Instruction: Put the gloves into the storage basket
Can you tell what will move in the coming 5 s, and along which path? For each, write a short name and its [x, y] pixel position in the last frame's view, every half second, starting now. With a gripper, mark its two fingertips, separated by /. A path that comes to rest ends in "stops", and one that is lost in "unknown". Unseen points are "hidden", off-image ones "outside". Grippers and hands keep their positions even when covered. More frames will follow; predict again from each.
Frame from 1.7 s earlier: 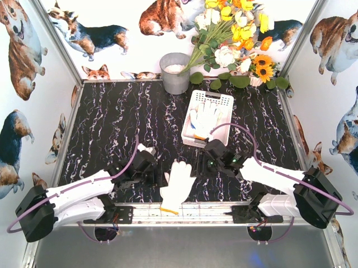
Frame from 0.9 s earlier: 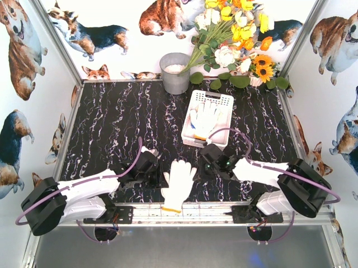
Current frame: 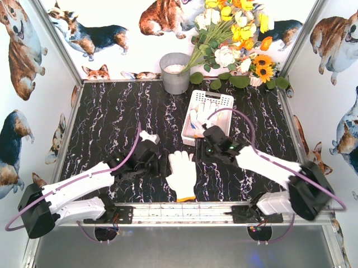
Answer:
robot's left gripper: [157, 173]/[171, 173] [172, 173]/[178, 174] [176, 184]/[180, 184] [174, 186]/[178, 186] [174, 186]/[178, 186] [173, 186]/[177, 186] [168, 181]/[177, 187] [178, 186]/[188, 200] [183, 185]/[192, 200] [185, 187]/[186, 189] [184, 185]/[184, 185]
robot's right gripper: [193, 159]/[201, 159] [198, 177]/[205, 178] [194, 189]/[200, 191] [192, 193]/[195, 194] [189, 195]/[192, 197] [189, 196]/[190, 196] [190, 193]/[191, 193] [192, 187]/[193, 187] [190, 182]/[190, 183] [189, 181]/[189, 182] [189, 173]/[195, 181]

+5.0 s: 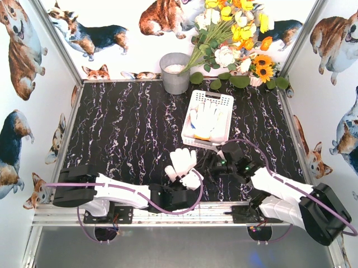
white glove with orange cuff: [183, 171] [184, 172] [184, 173] [184, 173] [185, 170] [186, 166] [196, 135] [206, 115] stops
robot's left gripper: [184, 185]/[184, 185] [182, 186]/[182, 187] [182, 187]/[183, 188] [184, 190]/[185, 190] [184, 194]/[184, 195] [180, 181]/[181, 182] [183, 137]/[184, 138] [192, 117]/[192, 117] [193, 108]/[194, 109] [193, 108]/[193, 108] [195, 114]/[195, 114]
robot's right gripper: [189, 172]/[195, 181] [187, 172]/[194, 181] [182, 173]/[189, 180] [180, 176]/[185, 181] [181, 178]/[183, 180] [179, 164]/[181, 165] [188, 122]/[189, 123] [197, 105]/[198, 106] [196, 97]/[196, 97] [194, 98]/[195, 98] [195, 104]/[196, 104]

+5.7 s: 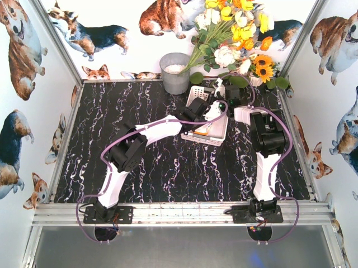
robot's left gripper: [196, 122]/[197, 122] [196, 117]/[201, 126] [198, 110]/[203, 115] [200, 120]/[203, 122] [200, 128]/[202, 129] [199, 128]/[201, 129] [199, 128]/[201, 130] stops
robot's right gripper: [198, 111]/[199, 111] [200, 112]/[200, 112] [200, 114]/[201, 114] [201, 116]/[201, 116] [200, 117]/[201, 117] [206, 107]/[209, 107] [220, 94]/[226, 94] [215, 102]/[220, 102] [212, 110]/[219, 111] [211, 114]/[214, 115] [209, 112]/[212, 112]

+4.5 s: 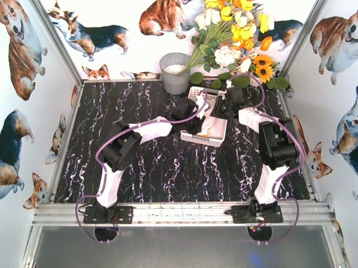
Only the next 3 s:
robot's left gripper: [199, 129]/[201, 130] [200, 130]/[203, 132] [199, 118]/[208, 126] [159, 113]/[176, 120] [93, 136]/[111, 129] [103, 137]/[121, 135] [100, 130]/[118, 126]
robot's right gripper: [211, 114]/[214, 115] [209, 112]/[212, 112] [211, 99]/[220, 100] [228, 116]/[241, 117] [245, 140]/[262, 144] [232, 139]/[250, 138] [233, 133]/[251, 132]

